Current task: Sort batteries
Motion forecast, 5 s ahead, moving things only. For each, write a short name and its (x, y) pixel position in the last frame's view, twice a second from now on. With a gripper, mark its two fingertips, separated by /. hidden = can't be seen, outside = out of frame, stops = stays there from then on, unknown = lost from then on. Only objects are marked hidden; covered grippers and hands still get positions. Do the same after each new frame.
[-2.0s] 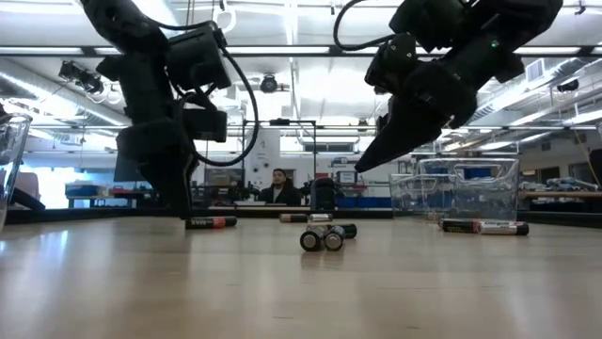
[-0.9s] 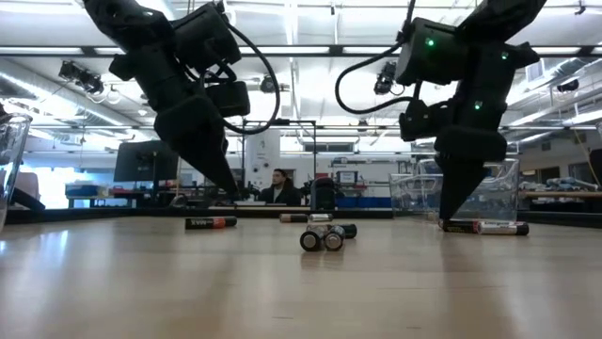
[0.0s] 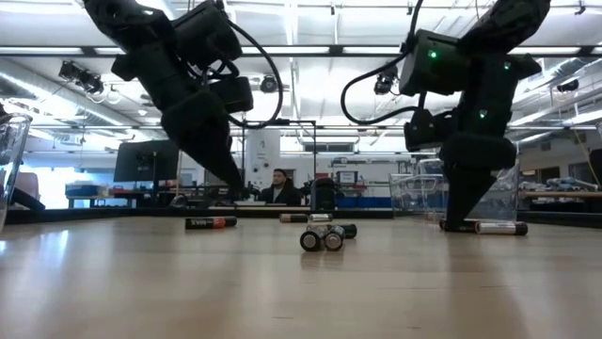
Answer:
black and red battery: (465, 226) (456, 218) (457, 229) (476, 231) (461, 217) (419, 173) (354, 67) (330, 20) (330, 17) (322, 12) (274, 9)
silver and black battery: (501, 228) (508, 229) (513, 229) stops
robot's left gripper: (242, 188)/(241, 187) (271, 164)/(270, 161) (292, 134)/(290, 128) (290, 136)/(288, 131) (290, 137)/(288, 131) (307, 97)/(305, 89) (317, 32)/(315, 23) (326, 14)/(322, 3) outside outside outside
robot's right gripper: (453, 228)/(452, 227) (438, 218)/(438, 218) (398, 163)/(397, 164) (488, 206)/(469, 208) (489, 252)/(474, 248) (418, 181)/(414, 181) (334, 30)/(333, 33) (327, 24)/(326, 26) (326, 19)/(325, 22) (327, 24)/(326, 29) (367, 60)/(371, 61)

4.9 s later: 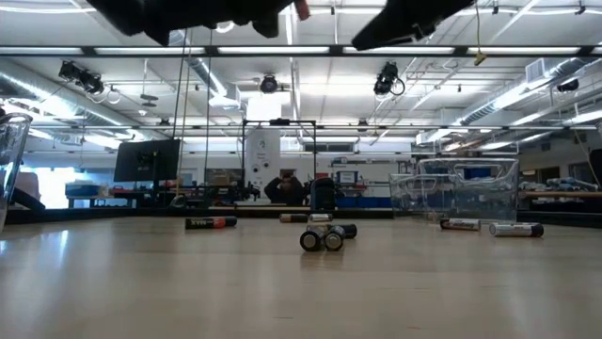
black and red battery: (299, 3) (206, 24) (15, 53) hidden hidden hidden hidden hidden hidden hidden hidden
robot's left gripper: outside (228, 15)/(222, 9) (58, 63)/(50, 54) outside outside outside outside outside (84, 55)/(84, 54) (201, 43)/(201, 43) (255, 90)/(255, 90)
robot's right gripper: (353, 47)/(357, 50) (375, 104)/(378, 105) (367, 122)/(369, 124) (362, 121)/(363, 124) (362, 120)/(363, 124) (362, 120)/(363, 123) (362, 120)/(363, 123) (362, 120)/(363, 123) (362, 122)/(364, 124) (364, 125)/(364, 125) (353, 151)/(353, 151)

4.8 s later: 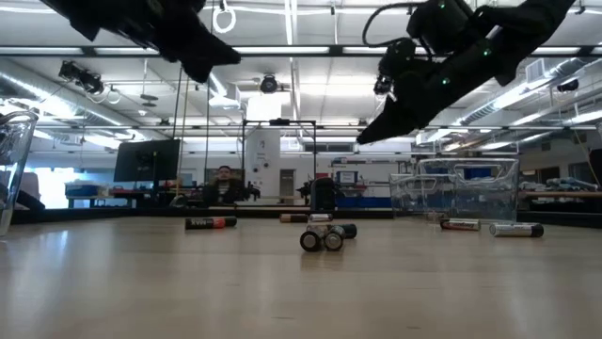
silver and black battery: (320, 218) (320, 218) (320, 218) (320, 218) (320, 218) (320, 218) (320, 218) (325, 207) (351, 154) (427, 77) (567, 58)
robot's left gripper: (239, 60)/(239, 60) (280, 110)/(280, 109) (260, 150)/(260, 150) (269, 162)/(270, 161) (287, 144)/(287, 144) (287, 143)/(288, 143) (287, 144)/(287, 143) (286, 144)/(287, 144) (288, 142)/(288, 141) stops
robot's right gripper: (358, 141)/(359, 142) (350, 145)/(351, 146) (360, 155)/(361, 156) (340, 134)/(342, 136) (335, 177)/(336, 176) (327, 201)/(324, 196) (328, 221)/(325, 216) (340, 223)/(338, 222) (360, 165)/(359, 165) (449, 76)/(447, 80) outside

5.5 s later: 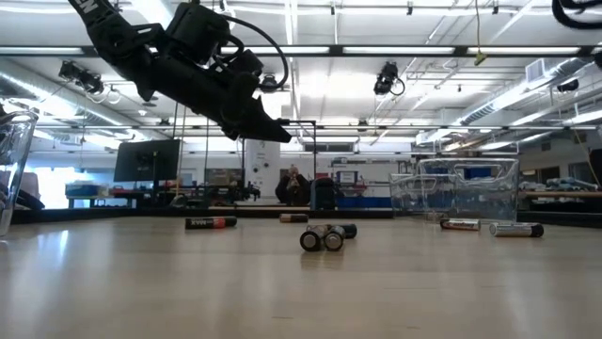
black and copper battery: (332, 231) (332, 231) (332, 231) (332, 231) (332, 231) (331, 231) (328, 231) (335, 226) (375, 163) (406, 142) (419, 173)
robot's left gripper: (289, 139)/(290, 139) (289, 139)/(289, 139) (289, 140)/(289, 140) (288, 138)/(288, 137) (277, 142)/(277, 142) (276, 151)/(276, 151) (277, 152)/(277, 152) (284, 143)/(285, 143) (297, 122)/(297, 122) stops
robot's right gripper: outside outside outside (477, 78)/(477, 78) (383, 126)/(382, 127) (349, 179)/(343, 183) (344, 238)/(334, 236) (342, 238)/(339, 237) (364, 146)/(364, 147) (441, 151)/(445, 151) (448, 194)/(452, 193)

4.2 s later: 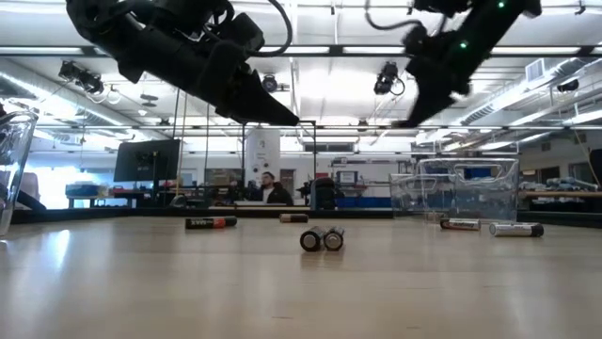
silver and black battery: (460, 224) (460, 224) (460, 224) (460, 224) (460, 224) (460, 224) (460, 224) (460, 224) (460, 224) (451, 189) (548, 59)
black and copper battery: (398, 123) (411, 154) (425, 185) (438, 216) stops
robot's right gripper: (409, 127)/(411, 127) (445, 171)/(449, 171) (448, 204)/(452, 203) (447, 208)/(453, 207) (446, 184)/(454, 182) (437, 134)/(438, 135) (457, 180)/(460, 181) (464, 222)/(468, 218) (464, 234)/(466, 232) (454, 193)/(454, 194) (585, 54)/(580, 62)

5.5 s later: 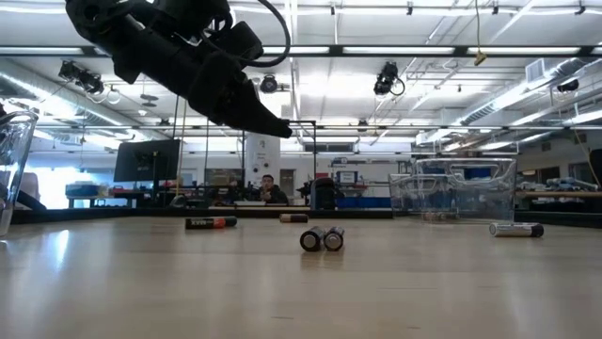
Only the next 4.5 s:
robot's left gripper: (290, 134)/(290, 134) (288, 137)/(288, 137) (286, 139)/(286, 139) (287, 130)/(287, 130) (261, 92)/(261, 92) (232, 124)/(232, 123) (200, 150)/(200, 149) (192, 151)/(192, 150) (194, 189)/(195, 188) (202, 217)/(205, 221)
robot's right gripper: outside outside outside outside outside (406, 101)/(406, 101) (358, 111)/(358, 111) (362, 123)/(362, 123) stops

